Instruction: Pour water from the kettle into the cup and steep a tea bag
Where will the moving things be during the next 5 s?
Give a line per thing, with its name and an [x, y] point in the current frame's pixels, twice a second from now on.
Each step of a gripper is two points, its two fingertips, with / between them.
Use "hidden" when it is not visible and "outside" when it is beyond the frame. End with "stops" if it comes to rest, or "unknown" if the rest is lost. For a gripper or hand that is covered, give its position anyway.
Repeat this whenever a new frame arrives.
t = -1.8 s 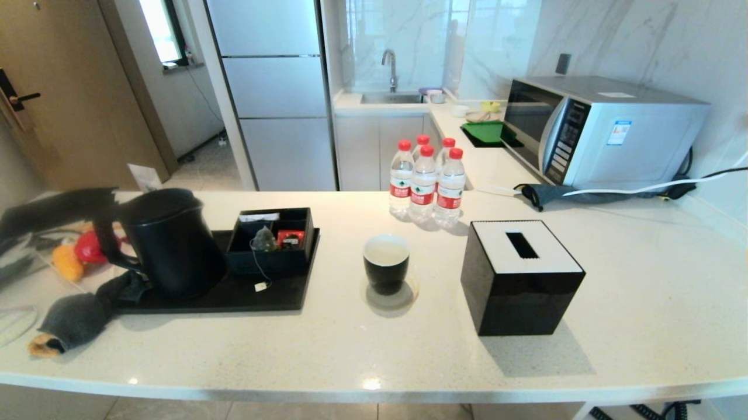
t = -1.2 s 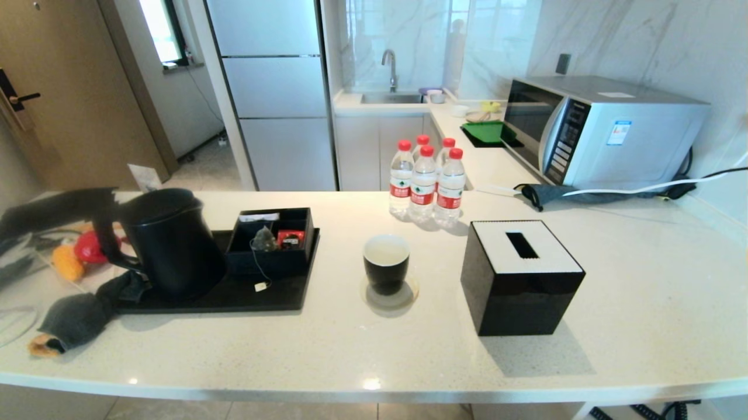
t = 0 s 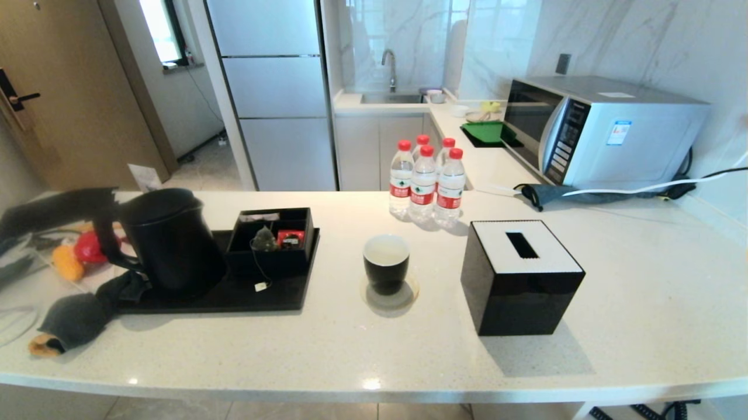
robot's left gripper: outside outside [4, 259]/[24, 253] [9, 285]/[67, 269] [25, 271]/[88, 257] [53, 256]/[112, 244] [71, 237]/[129, 229] [72, 229]/[129, 221] [74, 220]/[131, 213] [82, 218]/[137, 212] [86, 212]/[141, 207]

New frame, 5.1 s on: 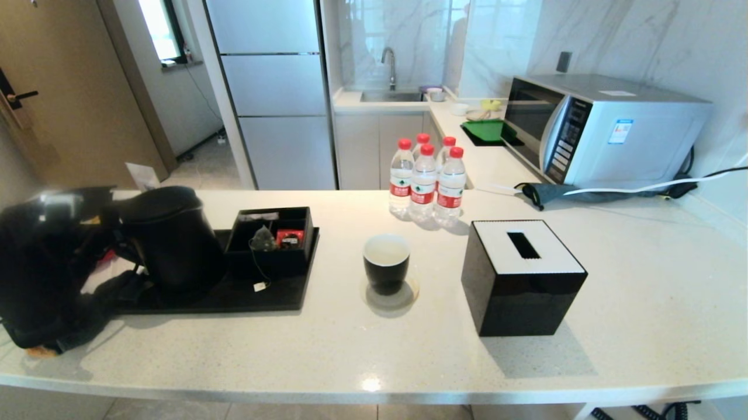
black electric kettle: [168, 241] [167, 238] [166, 235] [165, 230] [158, 216] [154, 209] [163, 209] [173, 209] [196, 213] [238, 224] [268, 235]
robot's left gripper: [88, 212]/[142, 207] [102, 210]/[132, 207] [112, 209]/[124, 207] [114, 204]/[126, 203] [100, 188]/[113, 186] [85, 181]/[99, 179] [70, 172]/[85, 170] [86, 169]/[102, 167] [134, 173]/[148, 172] [175, 179]/[191, 179] [198, 190]/[215, 190]

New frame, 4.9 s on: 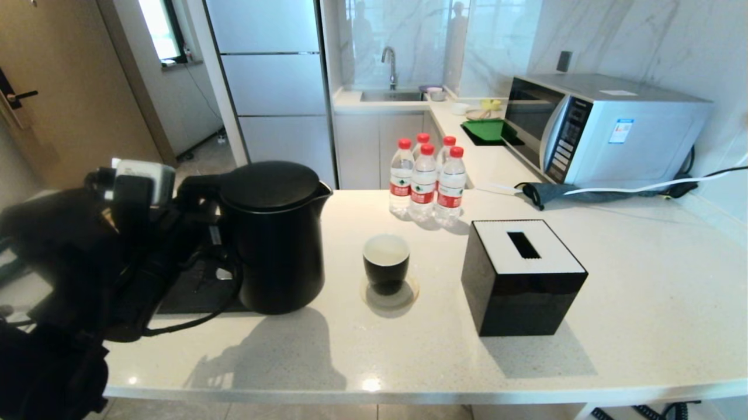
black electric kettle: [267, 234] [275, 236] [286, 245] [289, 257] [289, 266] [292, 266] [298, 260] [303, 255] stops
robot's left gripper: [196, 188]/[213, 189] [196, 194]/[214, 195] [198, 203]/[217, 204] [203, 211]/[221, 212] [208, 219]/[226, 221] [218, 212]/[235, 214] [232, 209]/[247, 212] [237, 207]/[252, 209] [243, 205]/[258, 209] [246, 200]/[261, 204] [248, 199]/[262, 204]

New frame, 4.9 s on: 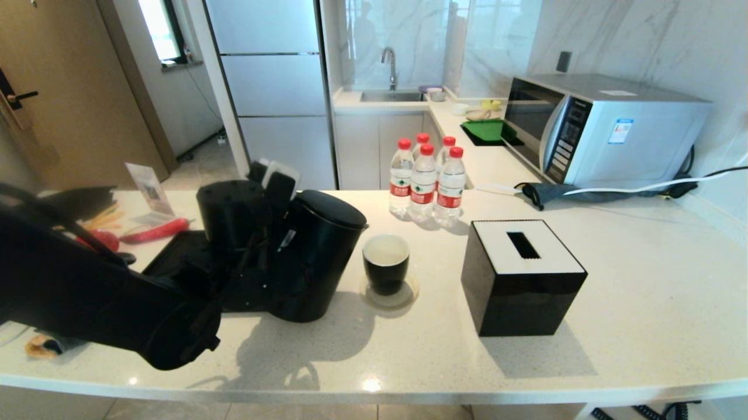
robot's left gripper: [248, 199]/[262, 204] [251, 194]/[265, 199] [263, 196]/[276, 201] [267, 198]/[279, 204] [267, 194]/[280, 201] [267, 192]/[279, 199] [266, 188]/[278, 195] [267, 185]/[279, 192] [269, 180]/[280, 188] [273, 179]/[284, 188] [275, 178]/[286, 187]

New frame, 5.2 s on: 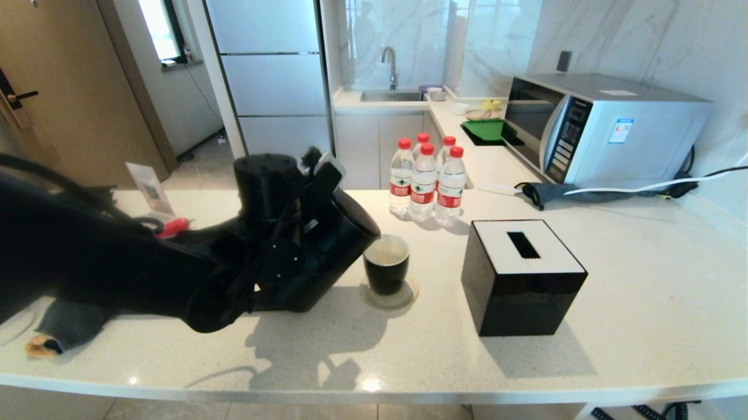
black electric kettle: [314, 245] [315, 249] [316, 247] [314, 246] [313, 243] [315, 241] [318, 238] [324, 232] [323, 224] [299, 205] [236, 176]
robot's left gripper: [276, 179]/[287, 187] [280, 182]/[291, 191] [282, 178]/[293, 188] [282, 175]/[292, 185] [281, 173]/[291, 183] [281, 171]/[291, 180] [281, 165]/[291, 175] [280, 168]/[292, 177] [271, 162]/[283, 171] [235, 144]/[252, 150] [153, 125]/[174, 129]

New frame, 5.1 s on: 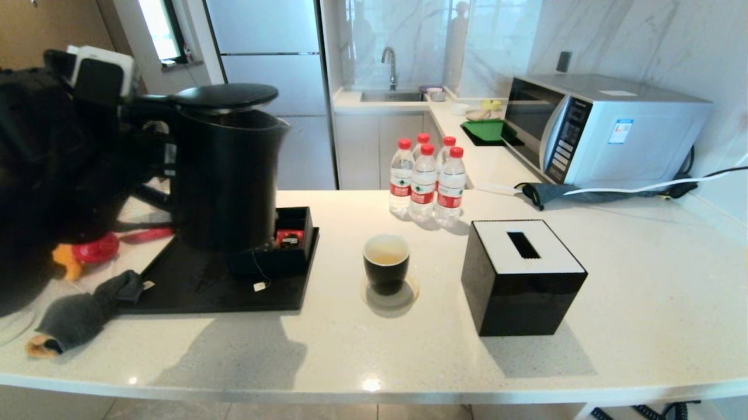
black electric kettle: [220, 168] [146, 167] [132, 176] [121, 187] [111, 197] [127, 216] [146, 220] [162, 225] [175, 225] stops
robot's left gripper: [129, 122]/[150, 125] [53, 123]/[75, 124] [15, 158]/[37, 157] [19, 163]/[38, 162] [36, 173]/[53, 171] [62, 191]/[78, 189] [83, 195]/[98, 193] [106, 198]/[119, 197] [121, 199]/[134, 198] [125, 202]/[137, 201] [130, 208]/[142, 207]

